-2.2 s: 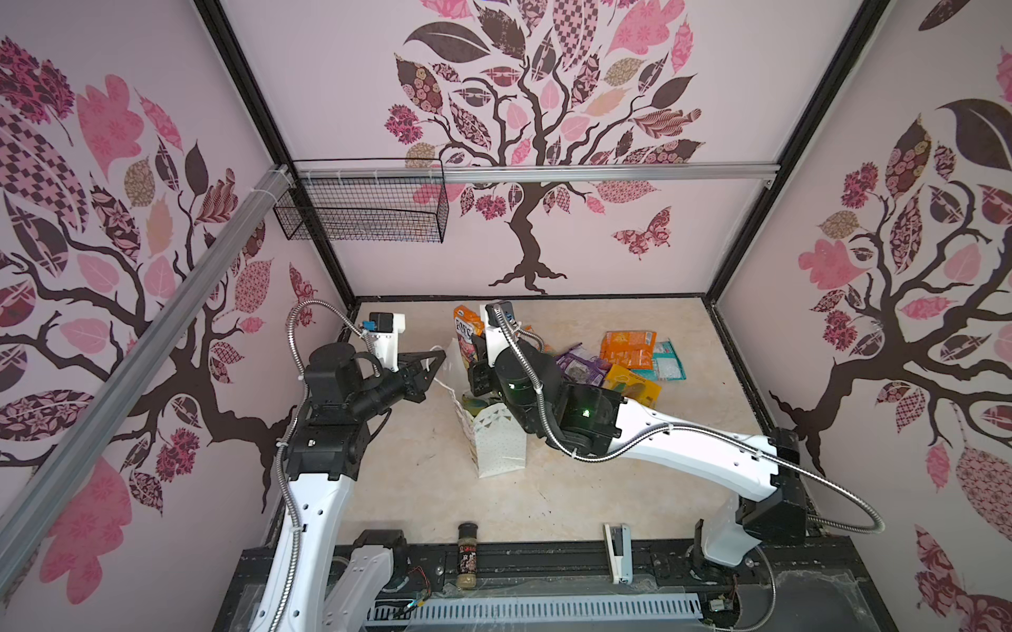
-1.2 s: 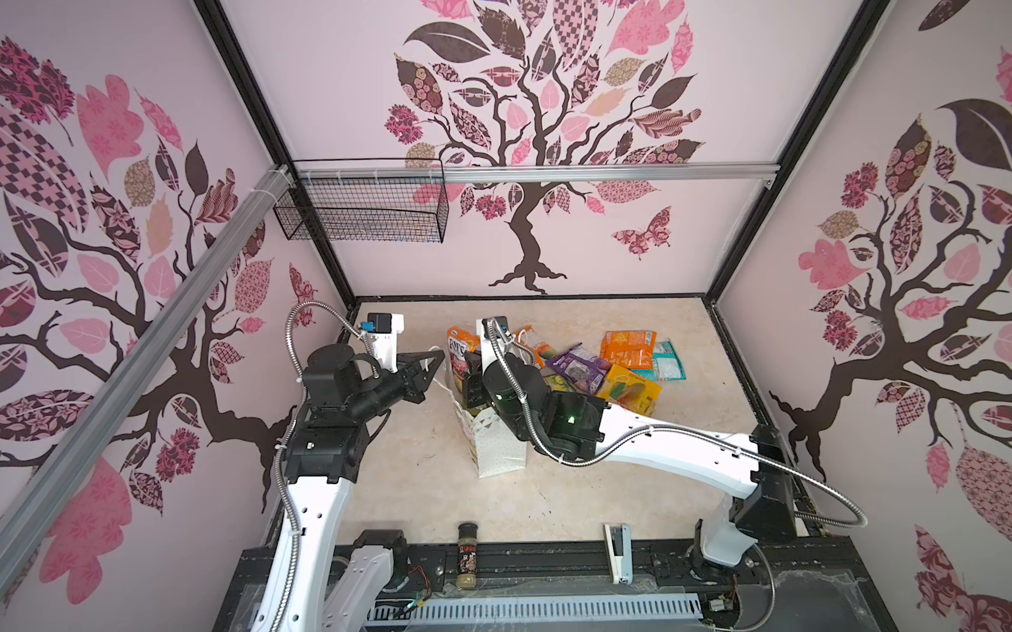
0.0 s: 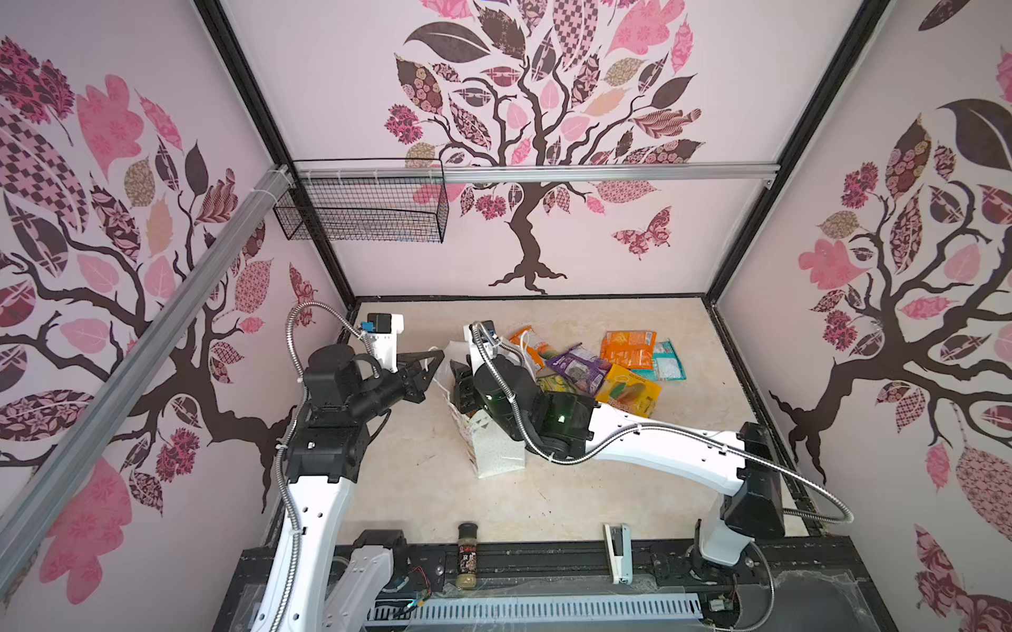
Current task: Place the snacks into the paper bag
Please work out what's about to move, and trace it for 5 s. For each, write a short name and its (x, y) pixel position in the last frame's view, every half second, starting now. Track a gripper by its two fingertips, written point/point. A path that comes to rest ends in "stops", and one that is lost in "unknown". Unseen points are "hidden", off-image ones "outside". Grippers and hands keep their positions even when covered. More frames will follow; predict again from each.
left gripper: (443, 351)/(443, 357) (441, 351)/(441, 355) (440, 351)/(440, 355) (440, 351)/(440, 355) (440, 351)/(440, 355) (440, 352)/(440, 357) (437, 356)/(437, 361) (430, 362)/(430, 367) (416, 361)/(416, 366) (408, 360)/(408, 365) (405, 360)/(405, 365)
right gripper: (451, 365)/(471, 360) (490, 368)/(512, 361) (572, 392)/(592, 387) (580, 430)/(593, 432) (572, 439)/(584, 457) (562, 441)/(574, 458) (553, 441)/(565, 457) (544, 437)/(556, 453) (535, 428)/(547, 443) (528, 418)/(539, 432) (530, 417)/(538, 427)

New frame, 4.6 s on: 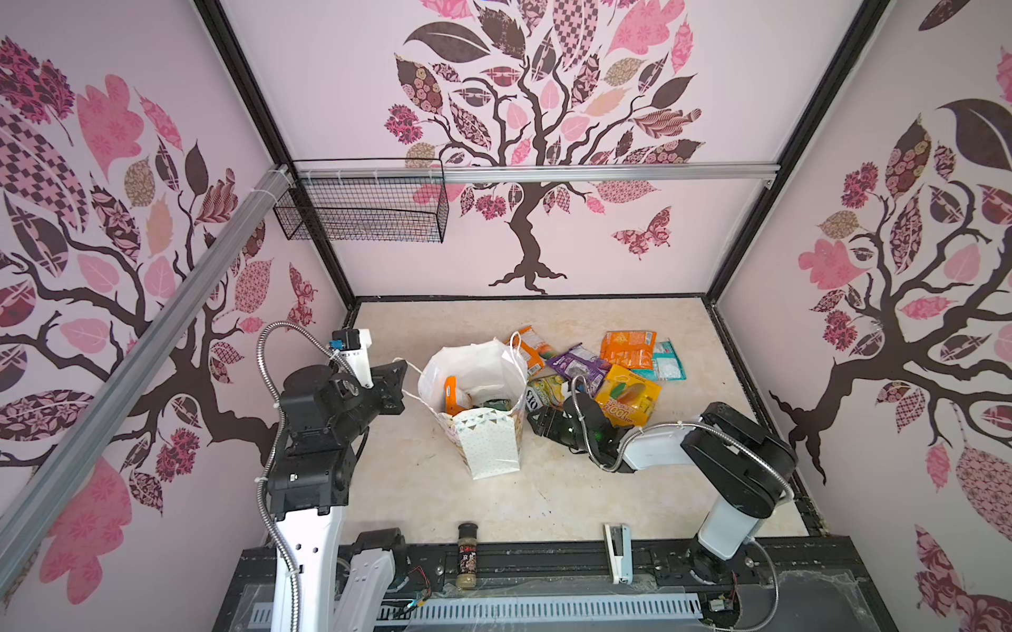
green Fox's candy packet: (547, 395) (546, 395) (550, 403) (558, 416) (566, 426) (567, 426) (565, 425) (564, 426) (563, 422) (563, 412) (563, 401)
right gripper: (527, 416)/(538, 430) (531, 418)/(538, 426) (542, 428)/(547, 434) (560, 442)/(565, 450) (574, 451)/(582, 464) (573, 456)/(583, 470) (566, 453)/(577, 467) (567, 449)/(574, 459) (571, 444)/(574, 448) (572, 427)/(575, 432) (572, 410)/(575, 416)

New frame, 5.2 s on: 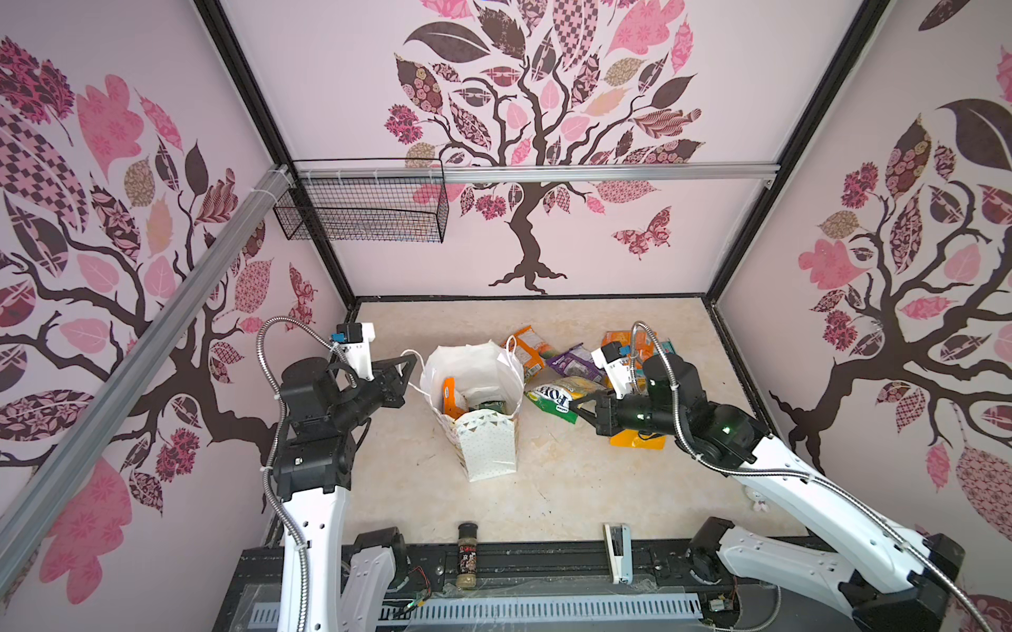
green Fox's candy packet: (563, 397) (555, 382) (544, 377) (524, 385) (485, 388) (467, 381) hidden hidden (473, 387) stops
right gripper: (572, 403)/(576, 409) (570, 386)/(572, 391) (563, 379)/(565, 383) (542, 387)/(543, 392) (496, 392)/(498, 397) (463, 385)/(466, 390) (453, 383)/(459, 388) (452, 390)/(459, 394) (452, 389)/(461, 392) (452, 389)/(471, 395) (451, 386)/(474, 398)

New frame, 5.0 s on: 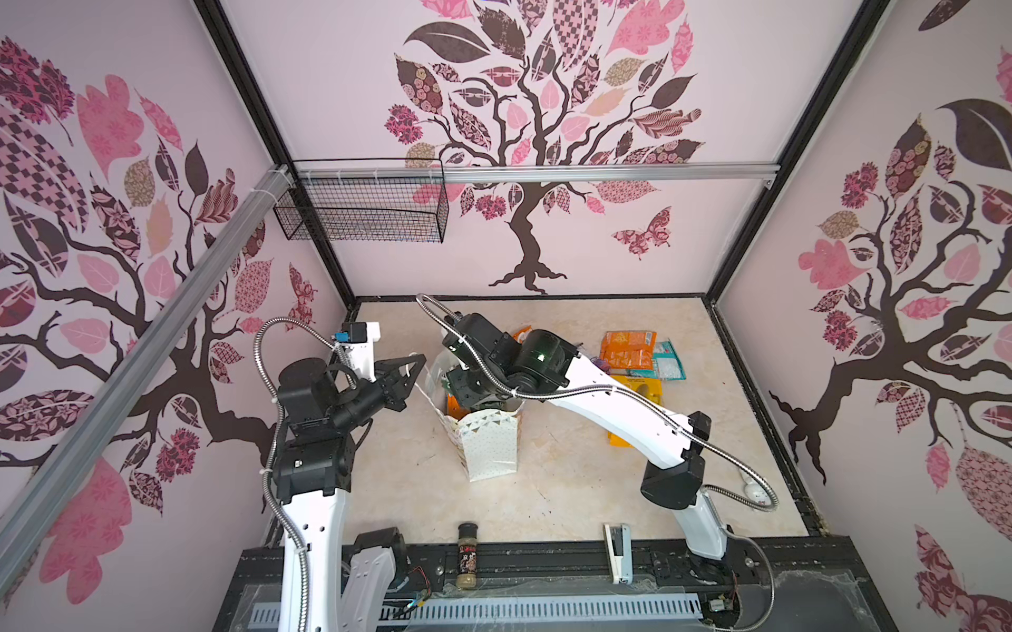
left gripper: (425, 354)/(425, 360) (425, 354)/(425, 360) (425, 354)/(425, 360) (425, 354)/(425, 360) (422, 354)/(422, 360) (420, 355)/(420, 360) (418, 355)/(418, 360) (412, 354)/(412, 360) (407, 348)/(407, 353) stops
right gripper: (451, 386)/(474, 398) (457, 378)/(479, 386) (456, 370)/(478, 377) (453, 362)/(475, 369) (459, 365)/(480, 370) (484, 372)/(501, 377) (509, 380)/(523, 384) (521, 383)/(534, 388) (513, 371)/(527, 380) (515, 383)/(534, 380) (546, 382)/(564, 381)

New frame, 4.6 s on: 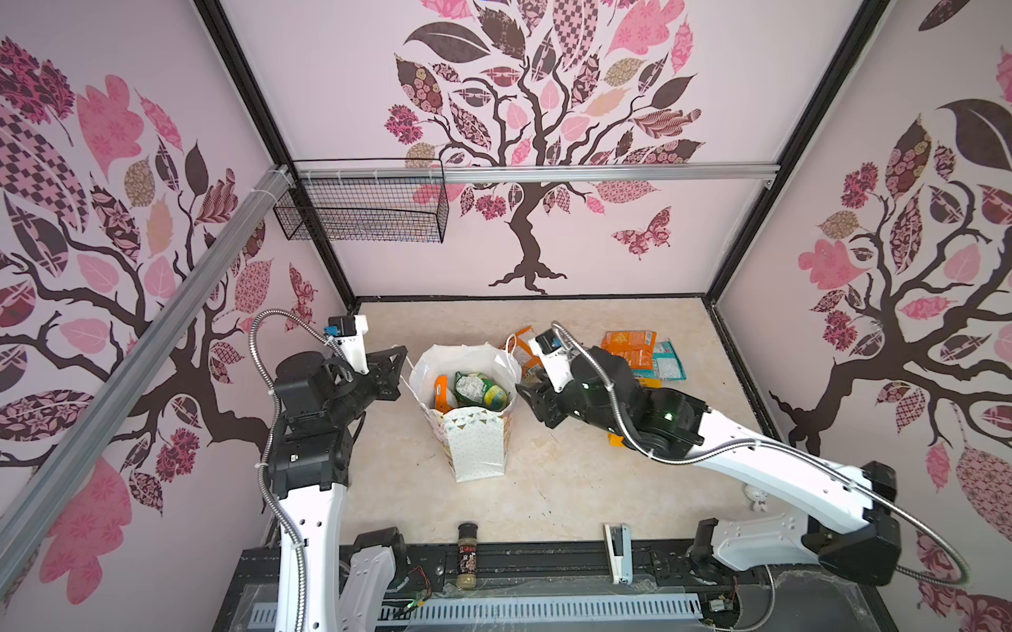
right gripper: (516, 387)/(536, 381) (553, 380)/(572, 381) (567, 375)/(585, 381) (546, 373)/(564, 381) (540, 370)/(557, 381) (538, 371)/(555, 383) (536, 370)/(555, 383) (542, 372)/(559, 386) (553, 365)/(569, 382) (549, 371)/(565, 385) (544, 373)/(560, 385)

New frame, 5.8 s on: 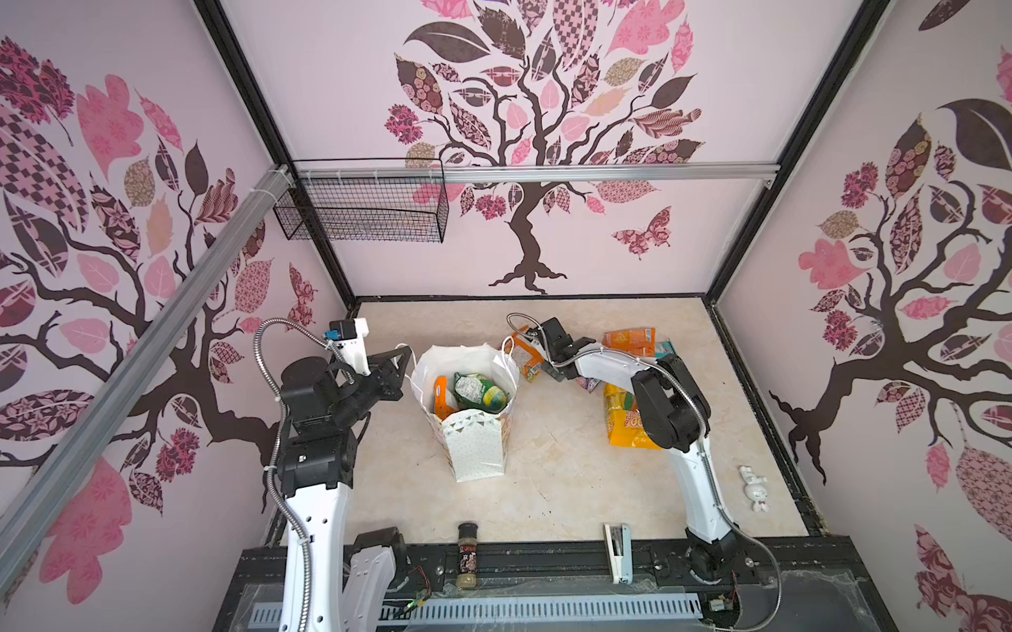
purple candy packet: (580, 367) (574, 372) (567, 388) (571, 388) (557, 372) (522, 365) (486, 357) (461, 357) (466, 374) (467, 390) (466, 404)
right gripper: (549, 370)/(558, 379) (555, 369)/(561, 375) (561, 372)/(567, 376) (565, 361)/(571, 365) (546, 340)/(550, 345) (502, 333)/(506, 339) (458, 327)/(461, 333) (433, 324)/(436, 331) (437, 342)/(441, 348) (435, 364)/(439, 370) (428, 386)/(433, 392)

